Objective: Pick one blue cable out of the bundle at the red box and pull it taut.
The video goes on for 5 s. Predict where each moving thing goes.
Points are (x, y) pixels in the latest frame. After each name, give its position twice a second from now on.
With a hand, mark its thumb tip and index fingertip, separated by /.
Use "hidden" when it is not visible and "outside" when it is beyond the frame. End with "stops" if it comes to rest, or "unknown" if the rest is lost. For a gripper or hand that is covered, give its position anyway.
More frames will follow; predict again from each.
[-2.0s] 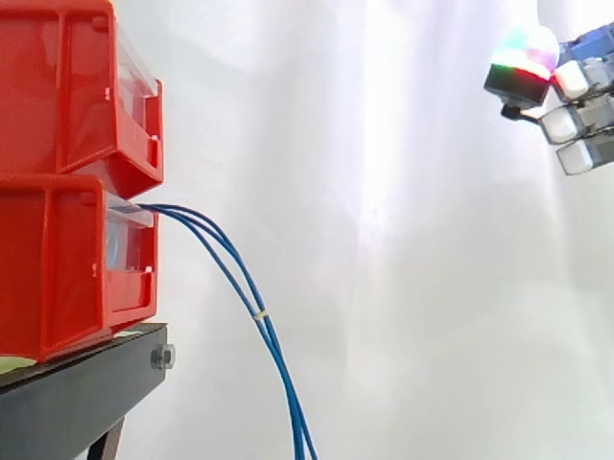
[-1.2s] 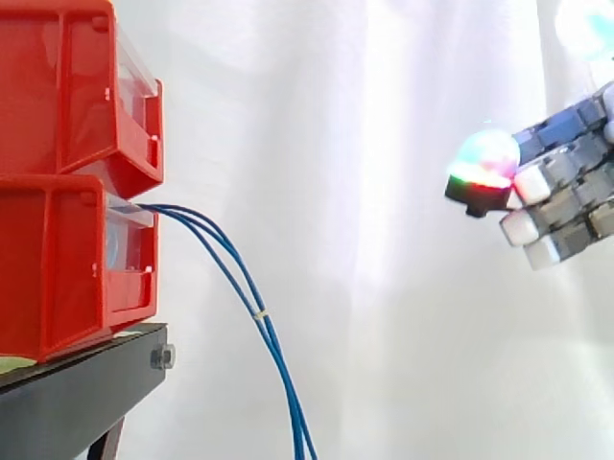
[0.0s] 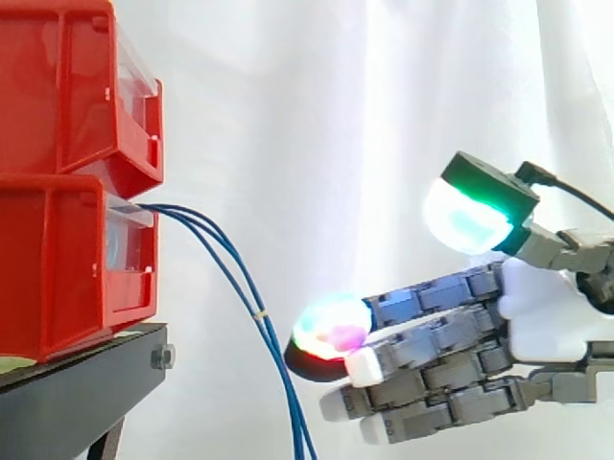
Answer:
blue cable: (261, 305) (261, 305) (261, 305) (261, 305) (261, 305) (266, 305) (286, 297) (289, 297) (313, 283) (337, 269) (376, 247)
blue cable: (261, 309) (261, 309) (261, 309) (261, 309) (261, 309) (266, 309) (283, 300) (288, 300) (311, 286) (333, 271) (371, 248)
blue cable: (252, 312) (252, 312) (252, 312) (252, 312) (254, 312) (261, 310) (284, 300) (286, 300) (310, 285) (334, 270) (372, 244)
five-fingered robot hand: (451, 220)/(326, 329) (408, 280)/(272, 376) (344, 312)/(237, 381) (307, 335)/(228, 377) (302, 334)/(230, 362) (295, 328)/(237, 345) (286, 263)/(225, 277) (315, 269)/(244, 298) (322, 249)/(263, 280) (330, 229)/(282, 261) (354, 199)/(298, 228)

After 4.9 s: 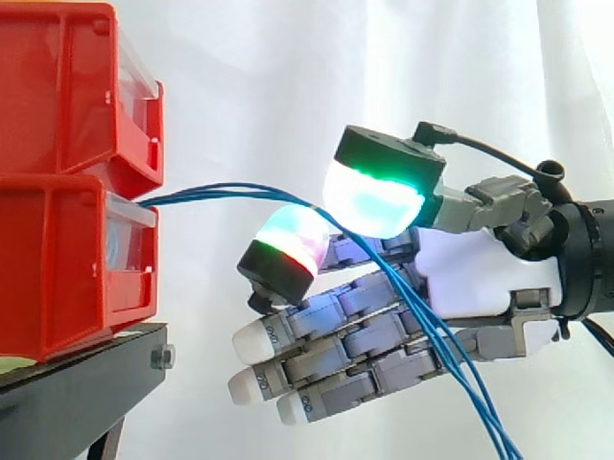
blue cable: (371, 250) (396, 235) (408, 224) (411, 214) (417, 206) (420, 200) (422, 195) stops
blue cable: (366, 251) (390, 234) (403, 222) (408, 215) (414, 209) (417, 202) (417, 198) (417, 197) stops
blue cable: (367, 248) (388, 228) (396, 217) (397, 212) (403, 209) (410, 203) (413, 198) stops
five-fingered robot hand: (353, 205)/(296, 233) (357, 175)/(308, 208) (357, 156)/(315, 192) (354, 145)/(320, 182) (369, 160)/(324, 173) (362, 139)/(327, 167) (350, 116)/(330, 164) (349, 115)/(332, 164) (348, 115)/(334, 164) (356, 111)/(339, 164) (382, 126)/(330, 160)

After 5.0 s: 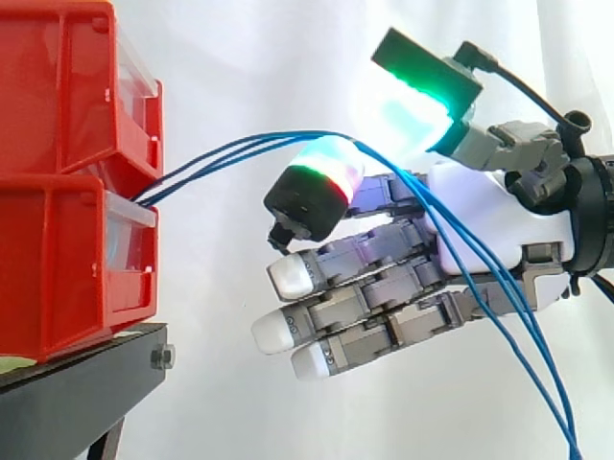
blue cable: (416, 195) (418, 195) (429, 196) (432, 195) (429, 194) (422, 191) (420, 191) (422, 193) (418, 192) (413, 191) (404, 192)
five-fingered robot hand: (382, 126)/(330, 160) (351, 112)/(335, 164) (379, 144)/(341, 162) (365, 126)/(343, 161) (348, 104)/(342, 161) (370, 128)/(339, 163) (360, 94)/(337, 164) (347, 103)/(335, 162) (344, 106)/(332, 161) (344, 104)/(329, 162) (359, 121)/(325, 164)

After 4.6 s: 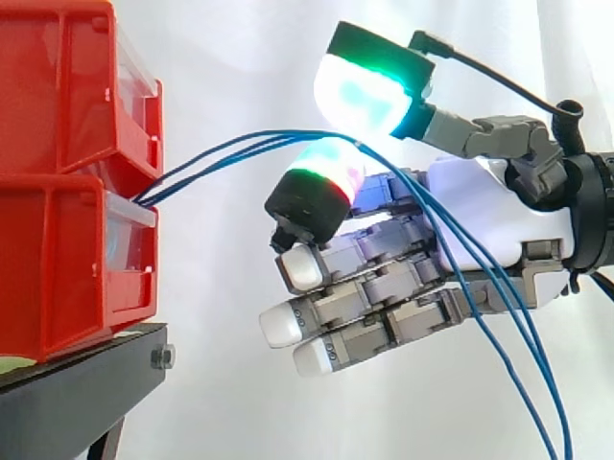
blue cable: (420, 190) (411, 191) (401, 192) (394, 195) (388, 199) (385, 198) (397, 196) (404, 195) stops
blue cable: (416, 193) (407, 194) (397, 194) (391, 197) (385, 200) (381, 200) (394, 197) (399, 196) (399, 196) (403, 196) (397, 195)
blue cable: (412, 191) (402, 193) (392, 195) (387, 197) (383, 199) (377, 199) (385, 198) (389, 196) (392, 196) (401, 195) (389, 195)
five-fingered robot hand: (344, 103)/(328, 162) (362, 126)/(325, 164) (380, 148)/(321, 166) (371, 147)/(317, 169) (355, 140)/(313, 172) (364, 148)/(312, 171) (369, 143)/(316, 167) (376, 146)/(321, 166) (369, 141)/(321, 166) (347, 121)/(321, 167) (372, 140)/(325, 166)

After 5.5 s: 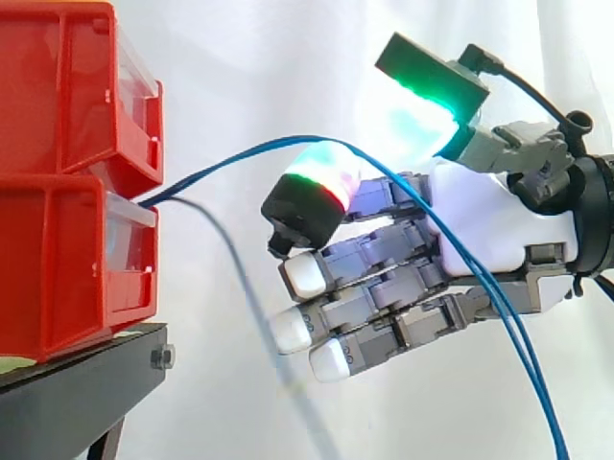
blue cable: (416, 196) (409, 201) (406, 204) (404, 203) (400, 199) (407, 200) (405, 200) (402, 199) (407, 198) (420, 199) (415, 199)
blue cable: (414, 197) (407, 202) (404, 205) (402, 204) (395, 201) (404, 202) (402, 202) (397, 201) (404, 200) (417, 199) (408, 201)
blue cable: (255, 306) (206, 310) (191, 311) (199, 310) (194, 310) stops
five-fingered robot hand: (387, 134)/(325, 167) (347, 110)/(317, 168) (342, 126)/(317, 171) (350, 130)/(317, 171) (368, 143)/(318, 170) (354, 128)/(321, 170) (354, 125)/(322, 170) (366, 138)/(322, 170) (380, 150)/(320, 167) (347, 109)/(324, 169) (359, 130)/(328, 172)

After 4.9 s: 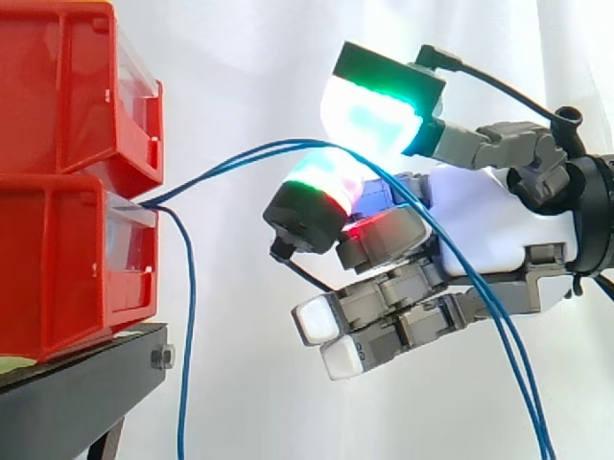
blue cable: (414, 199) (417, 198) (419, 195) (420, 192) (425, 196) (423, 195) (429, 192) (439, 190) (437, 191) (429, 194) (421, 198)
blue cable: (410, 201) (399, 202) (408, 198) (417, 194) (385, 222) (370, 228) (369, 229) (371, 231) (341, 246) (291, 270) (241, 294)
blue cable: (191, 310) (185, 311) (184, 312) (183, 312) (175, 312) stops
five-fingered robot hand: (352, 124)/(328, 172) (389, 153)/(328, 171) (372, 135)/(329, 168) (356, 118)/(331, 165) (373, 126)/(333, 166) (356, 119)/(333, 167) (352, 120)/(334, 169) (354, 125)/(334, 171) (350, 125)/(335, 172) (342, 122)/(336, 172) (334, 119)/(337, 172)

